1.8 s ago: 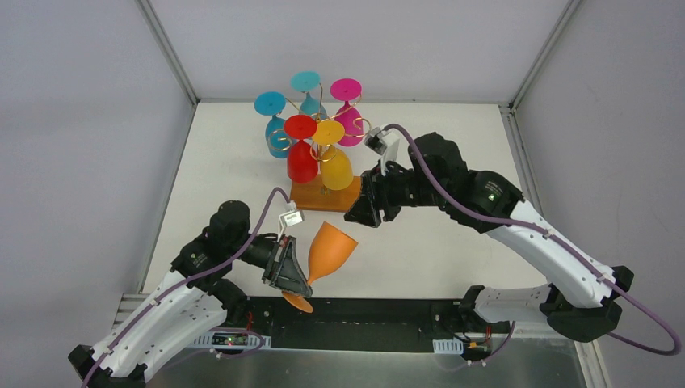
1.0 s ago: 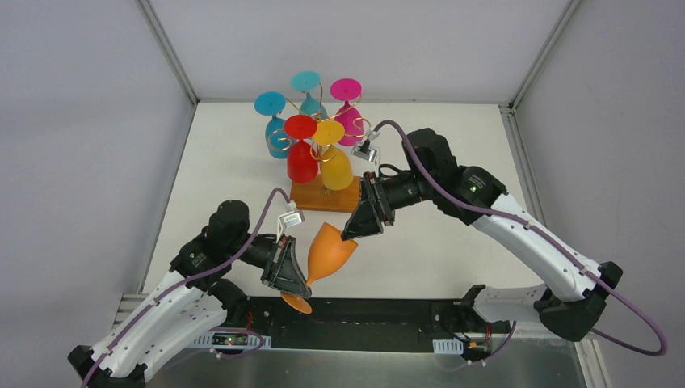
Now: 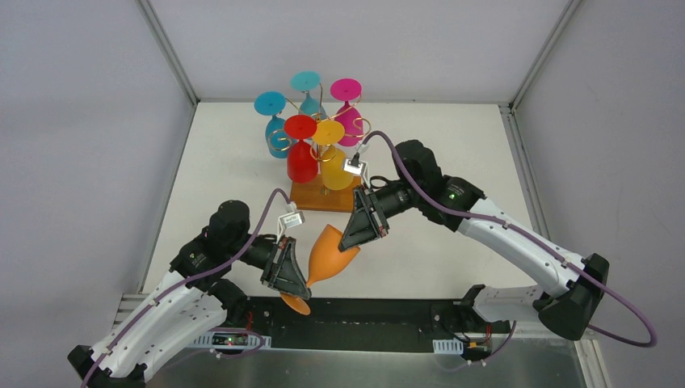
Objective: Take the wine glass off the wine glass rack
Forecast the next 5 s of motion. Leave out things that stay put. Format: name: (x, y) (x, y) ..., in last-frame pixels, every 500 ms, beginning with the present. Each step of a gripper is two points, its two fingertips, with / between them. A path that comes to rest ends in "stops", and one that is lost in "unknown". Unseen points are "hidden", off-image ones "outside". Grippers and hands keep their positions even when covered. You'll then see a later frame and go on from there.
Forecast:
orange wine glass: (325, 260) (340, 263) (364, 244) (404, 202) (433, 170) (442, 149) (447, 137) stops
robot's left gripper: (311, 292)/(311, 293) (314, 286)/(313, 292) (310, 260)/(315, 276) (300, 245)/(313, 265) (297, 246)/(313, 263) stops
robot's right gripper: (339, 248)/(339, 248) (344, 254)/(344, 254) (365, 246)/(365, 246) (399, 195)/(399, 195) (429, 158)/(429, 158) (440, 117)/(440, 117) (442, 122)/(442, 122) (439, 127)/(439, 127) (433, 126)/(441, 128) (430, 114)/(445, 117) (410, 85)/(430, 90)

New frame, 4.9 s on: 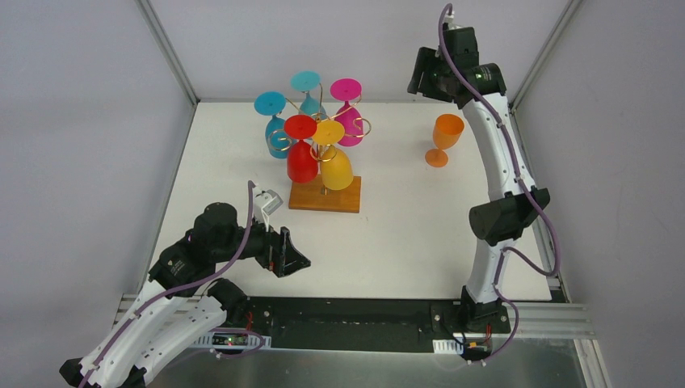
yellow wine glass: (334, 159) (334, 159) (334, 159) (334, 159) (334, 159) (334, 159) (335, 157) (335, 153) (335, 147) stops
robot's right gripper: (412, 88)/(432, 92) (388, 91)/(408, 97) (374, 116)/(390, 120) (360, 142)/(371, 148) (349, 133)/(353, 141) (342, 134)/(345, 142) (337, 137)/(339, 141) (336, 136)/(337, 136) (337, 136)/(337, 136) (345, 132)/(345, 132) (346, 136)/(346, 136)

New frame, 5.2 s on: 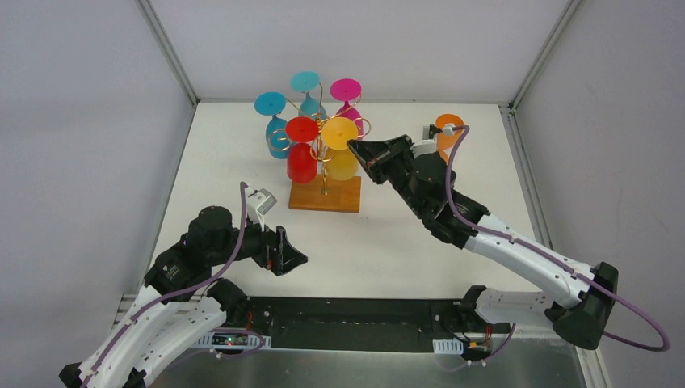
yellow wine glass: (341, 150) (355, 163) (361, 188) (359, 211) (355, 219) (334, 220) (318, 216) (312, 214) (315, 214) (321, 223) (325, 239)
robot's left gripper: (287, 241)/(308, 257) (286, 239)/(307, 254) (289, 235)/(311, 245) (290, 237)/(312, 238) (296, 240)/(316, 230) (310, 243)/(326, 227) (315, 244)/(328, 229) (321, 240)/(325, 236) (325, 238)/(326, 237) (325, 250)/(326, 249) (324, 267)/(325, 267)
robot's right gripper: (350, 141)/(350, 141) (363, 157)/(363, 157) (370, 187)/(370, 187) (364, 219)/(364, 219) (366, 239)/(366, 239) (351, 244)/(351, 244) (332, 248)/(332, 248) (328, 246)/(328, 246) (327, 250)/(328, 245) (340, 234)/(344, 222) (350, 209)/(361, 194)

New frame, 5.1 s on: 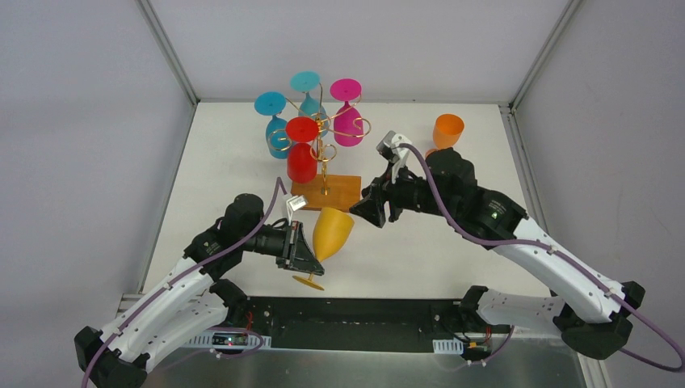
yellow wine glass: (326, 242) (326, 248) (326, 254) (325, 259) (325, 260) (327, 260) (345, 250) (378, 229) (427, 192) (446, 173) (449, 168)
robot's left gripper: (324, 270)/(324, 270) (319, 281)/(319, 282) (317, 286)/(317, 286) (316, 287)/(316, 288) (316, 287)/(316, 288) (316, 287)/(316, 288) (315, 274)/(319, 282) (306, 259)/(317, 269) stops
robot's right gripper: (350, 208)/(361, 194) (349, 223)/(355, 211) (345, 233)/(347, 225) (347, 241)/(347, 235) (344, 245)/(344, 242) (342, 245)/(342, 245) (353, 251)/(353, 251) (383, 216)/(383, 216) (423, 184)/(423, 184) (439, 159)/(439, 159) (441, 159)/(441, 159)

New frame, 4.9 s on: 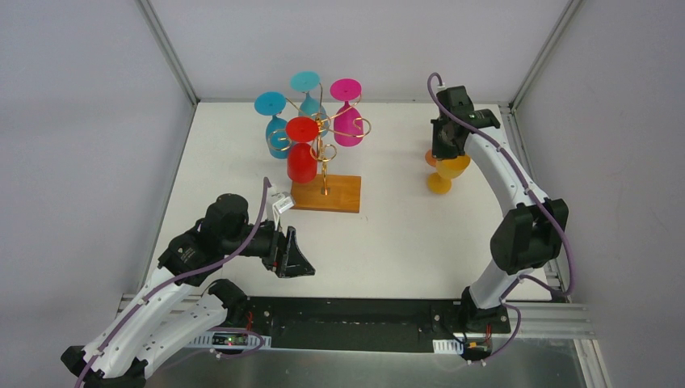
robot's right gripper: (441, 157)/(441, 157) (441, 158)/(443, 158) (437, 152)/(450, 152) (430, 125)/(450, 128) (401, 91)/(417, 97) (373, 78)/(385, 87) (359, 73)/(367, 82) (353, 76)/(360, 84) (350, 74)/(356, 81) (347, 78)/(352, 85) (347, 88)/(349, 90)

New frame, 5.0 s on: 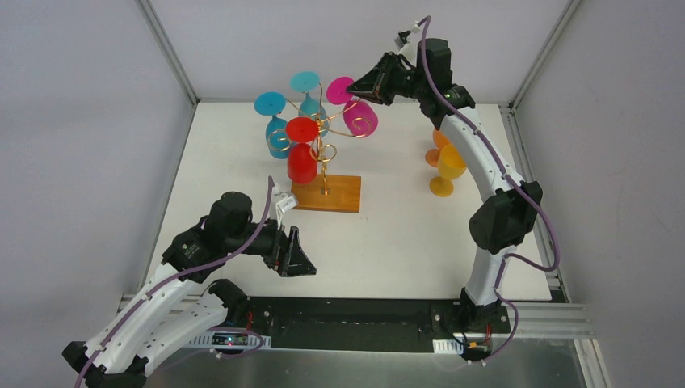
magenta wine glass: (354, 109) (347, 106) (346, 100) (350, 106) (353, 110) (356, 109) (355, 111) (345, 112) (337, 107) (339, 102) (351, 100)
robot's right gripper: (347, 89)/(348, 90) (348, 90)/(348, 90) (350, 81)/(350, 81) (354, 84)/(354, 84) (360, 88)/(360, 88) (362, 87)/(362, 87) (361, 89)/(361, 89) (345, 88)/(345, 88) (341, 85)/(341, 85) (344, 80)/(344, 80) (358, 79)/(358, 79)

